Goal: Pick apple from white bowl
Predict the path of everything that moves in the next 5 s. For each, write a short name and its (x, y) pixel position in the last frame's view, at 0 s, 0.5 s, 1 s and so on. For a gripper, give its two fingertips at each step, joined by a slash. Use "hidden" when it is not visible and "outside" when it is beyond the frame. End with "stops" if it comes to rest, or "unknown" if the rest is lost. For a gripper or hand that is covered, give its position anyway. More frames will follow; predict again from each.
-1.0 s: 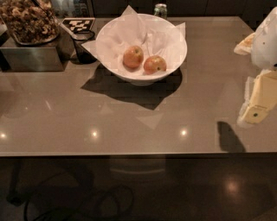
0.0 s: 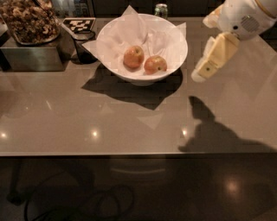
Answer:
robot gripper with yellow fingers: (196, 79)/(205, 22) (181, 65)/(191, 19) (174, 67)/(185, 23) (166, 68)/(176, 32) (165, 63)/(171, 42) (156, 64)/(162, 39) (152, 66)/(159, 40) (151, 70)/(157, 45) (150, 74)/(156, 49) (152, 75)/(157, 51) (154, 76)/(157, 53)

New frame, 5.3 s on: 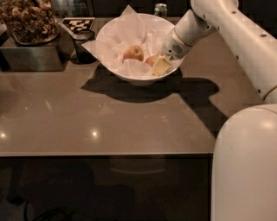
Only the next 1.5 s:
red-yellow apple: (155, 65) (154, 62) (152, 59) (151, 57)
robot gripper with yellow fingers: (155, 76)/(158, 54) (152, 74)/(157, 51) (150, 72)/(156, 48) (148, 70)/(155, 46)

